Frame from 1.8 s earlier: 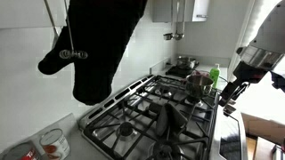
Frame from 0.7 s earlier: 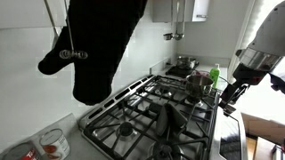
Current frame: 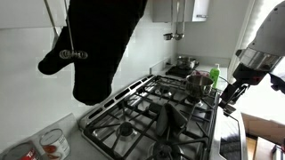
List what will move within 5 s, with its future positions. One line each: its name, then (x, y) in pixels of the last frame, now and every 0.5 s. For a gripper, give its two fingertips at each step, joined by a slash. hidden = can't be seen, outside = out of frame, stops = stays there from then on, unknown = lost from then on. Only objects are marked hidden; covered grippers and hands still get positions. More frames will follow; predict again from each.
dark grey cloth: (170, 119) (170, 119) (170, 119) (170, 119) (170, 119) (179, 111) (191, 101) (209, 87) (212, 86) (218, 85) (220, 87)
gripper: (231, 101)/(220, 107) (223, 97)/(212, 103) (200, 99)/(191, 106) (185, 104)/(177, 113) (175, 111)/(171, 116) (175, 109)/(175, 110) (194, 94)/(193, 94) (211, 78)/(211, 78) (213, 76)/(212, 76) (219, 78)/(218, 79) (223, 77)/(222, 78)

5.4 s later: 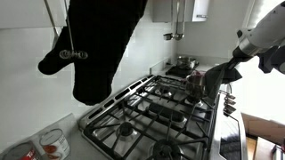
dark grey cloth: (220, 80) (219, 83) (215, 89) (213, 91) (210, 93) (208, 93) stops
gripper: (224, 70)/(224, 70) (224, 76)/(223, 76) (225, 85)/(224, 88) (233, 87)/(228, 95) (234, 89)/(227, 97) (231, 90)/(223, 97) (230, 89)/(221, 94) (227, 82)/(217, 85) (221, 85)/(209, 86) (218, 91)/(207, 93) (211, 93)/(206, 94)

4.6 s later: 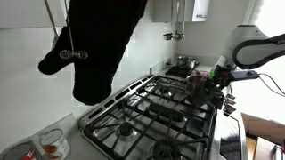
dark grey cloth: (207, 93) (205, 94) (203, 93) (199, 92) (196, 92) (197, 93) (200, 93) (201, 95) (202, 98) (204, 100) (205, 100)
steel saucepan: (199, 86) (194, 86) (192, 86) (188, 85) (184, 83) (186, 84) (187, 86) (188, 87) (191, 87) stops
gripper: (217, 92)/(207, 94) (211, 93)/(206, 94) (209, 93)/(204, 94) (205, 90)/(201, 91) (199, 91)/(195, 92) (202, 92)/(198, 93) (204, 92)/(199, 92) (208, 93)/(202, 91) (211, 94)/(205, 91) (205, 94)/(200, 91) (210, 97)/(201, 94)

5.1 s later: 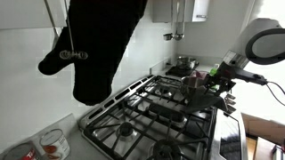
dark grey cloth: (205, 100) (206, 101) (206, 101) (206, 101) (206, 101) (206, 102) (205, 102) (204, 101) (203, 101) (200, 103) (198, 105)
steel saucepan: (193, 88) (193, 88) (192, 88) (192, 88) (192, 88) (192, 88) (191, 88) (190, 89) (189, 90) (186, 91) (185, 92)
gripper: (215, 96)/(204, 94) (217, 93)/(203, 92) (216, 83)/(203, 83) (222, 87)/(212, 88) (219, 91)/(211, 92) (211, 95)/(207, 95) (207, 96)/(205, 95) (204, 97)/(204, 97) (199, 97)/(199, 97) (193, 97)/(193, 97) (188, 102)/(188, 102)

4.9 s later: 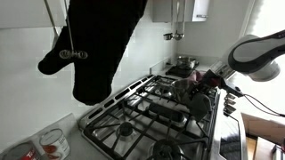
dark grey cloth: (198, 104) (195, 110) (193, 114) (193, 117) stops
steel saucepan: (185, 92) (184, 93) (183, 95) (182, 97) stops
gripper: (189, 101)/(189, 101) (186, 108)/(186, 108) (184, 115)/(184, 115) (185, 120)/(185, 120) (187, 120)/(187, 120) (194, 116)/(188, 115) (208, 104)/(199, 103) (211, 96)/(202, 96) (211, 94)/(201, 94) (217, 72)/(205, 68) (224, 65)/(211, 62)

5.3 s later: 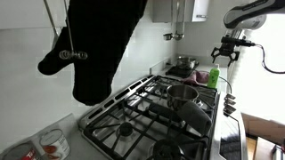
green soap bottle: (214, 77) (214, 77) (214, 77) (214, 77) (214, 77) (213, 77) (213, 76) (209, 75) (204, 72) (193, 69) (187, 72)
gripper: (228, 66)/(214, 63) (231, 65)/(217, 63) (226, 64)/(213, 62) (223, 67)/(210, 64) (224, 70)/(211, 67) (222, 73)/(210, 70) (218, 75)/(209, 72) (215, 75)/(207, 72) (209, 70)/(200, 69) (196, 67)/(187, 67) (192, 70)/(183, 69)

